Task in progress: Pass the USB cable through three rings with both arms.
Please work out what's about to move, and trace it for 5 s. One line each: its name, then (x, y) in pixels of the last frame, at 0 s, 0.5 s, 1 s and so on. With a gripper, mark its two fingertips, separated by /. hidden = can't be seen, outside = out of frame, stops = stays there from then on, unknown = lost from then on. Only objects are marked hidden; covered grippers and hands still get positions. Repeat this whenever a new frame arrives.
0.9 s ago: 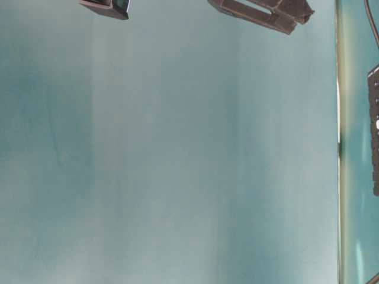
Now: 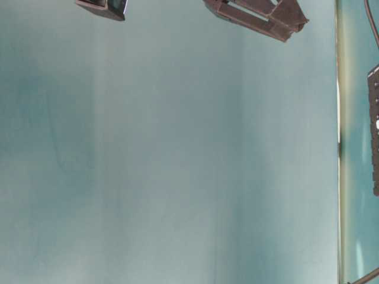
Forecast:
black USB cable: (365, 278) (367, 278) (362, 278) (355, 277) (353, 277) stops
black gripper: (288, 37)/(304, 25) (288, 38)/(304, 25) (290, 38)/(306, 26) (288, 37)/(303, 25) (269, 30)/(280, 21) (250, 23)/(258, 17) (238, 20)/(244, 15) stops

